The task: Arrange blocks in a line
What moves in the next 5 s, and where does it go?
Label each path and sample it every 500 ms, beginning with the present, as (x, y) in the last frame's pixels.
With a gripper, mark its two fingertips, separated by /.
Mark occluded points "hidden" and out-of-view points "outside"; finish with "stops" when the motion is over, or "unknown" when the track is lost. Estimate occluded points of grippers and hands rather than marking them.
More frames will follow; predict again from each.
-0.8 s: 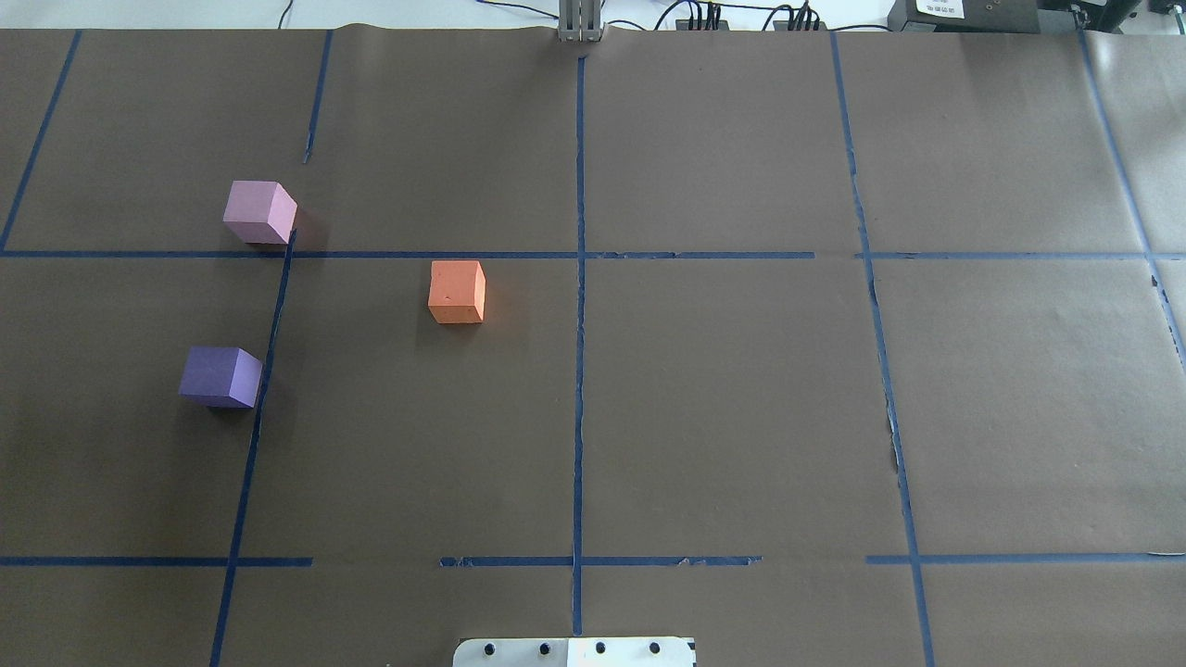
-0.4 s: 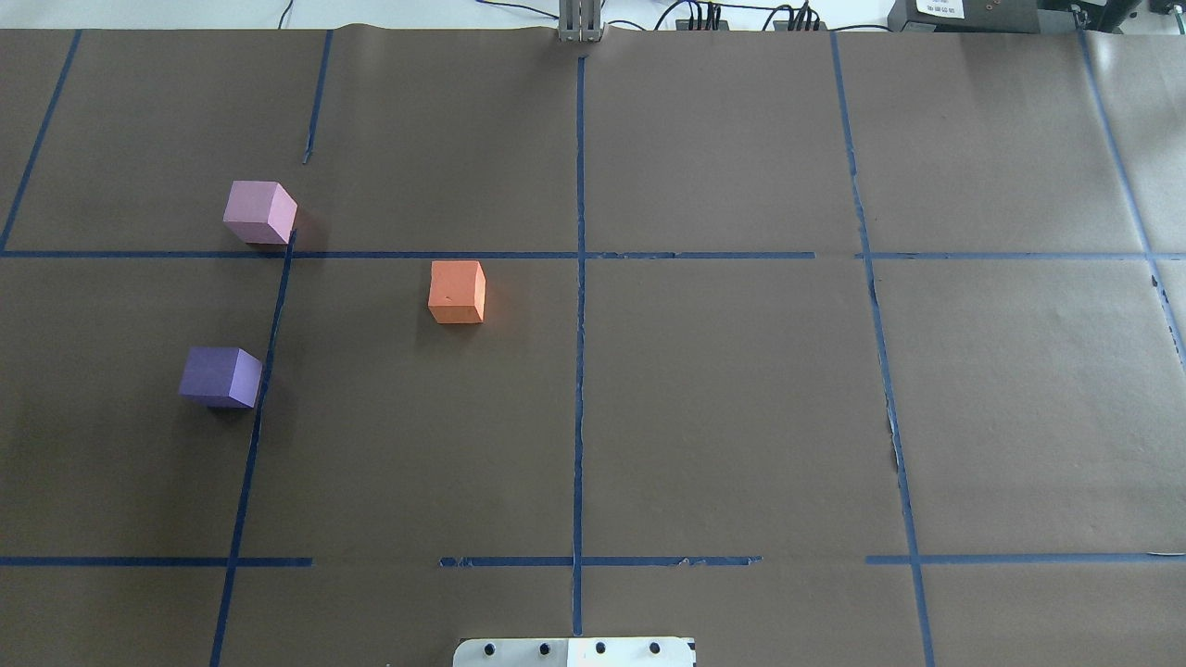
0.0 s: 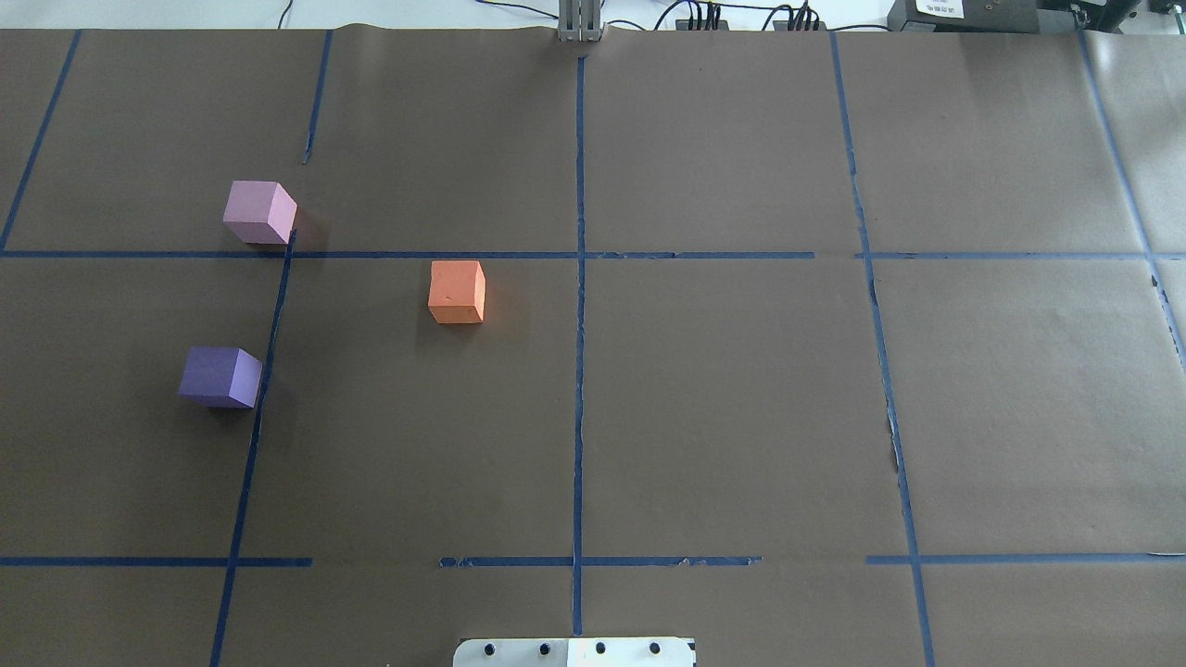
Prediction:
orange block: (456, 291) (456, 291) (456, 291) (456, 291) (457, 292) (369, 291) (273, 290) (250, 294) (234, 292) stops
black robot gripper: outside outside outside (413, 266)/(493, 261) (427, 289)/(491, 286) (342, 289)/(402, 291) (245, 286)/(305, 291) (222, 290)/(284, 296) (177, 265)/(249, 271) outside outside

